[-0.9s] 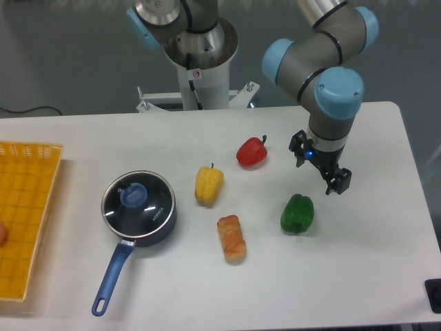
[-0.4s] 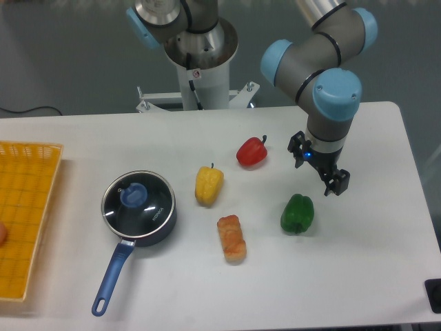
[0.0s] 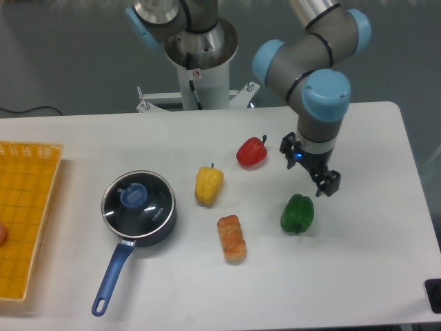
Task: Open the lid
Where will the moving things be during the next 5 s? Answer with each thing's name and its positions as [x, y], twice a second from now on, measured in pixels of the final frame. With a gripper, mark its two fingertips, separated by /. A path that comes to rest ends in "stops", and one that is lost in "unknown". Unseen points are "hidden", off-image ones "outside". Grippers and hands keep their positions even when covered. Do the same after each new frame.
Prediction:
gripper: [321, 193]/[294, 168] [280, 198]/[253, 173] [222, 207]/[198, 180] [164, 203]/[145, 175] [153, 207]/[135, 178] [151, 214]/[133, 185] [147, 216]/[129, 187] [141, 214]/[125, 187] [139, 211]/[127, 190] stops

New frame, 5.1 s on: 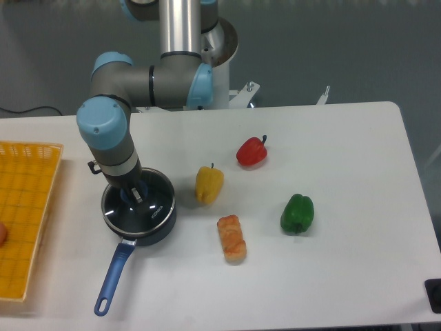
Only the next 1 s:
glass lid with blue knob: [138, 200] [139, 194] [150, 193]
gripper: [139, 208]/[128, 189] [139, 202]/[128, 184] [149, 199]/[137, 181]

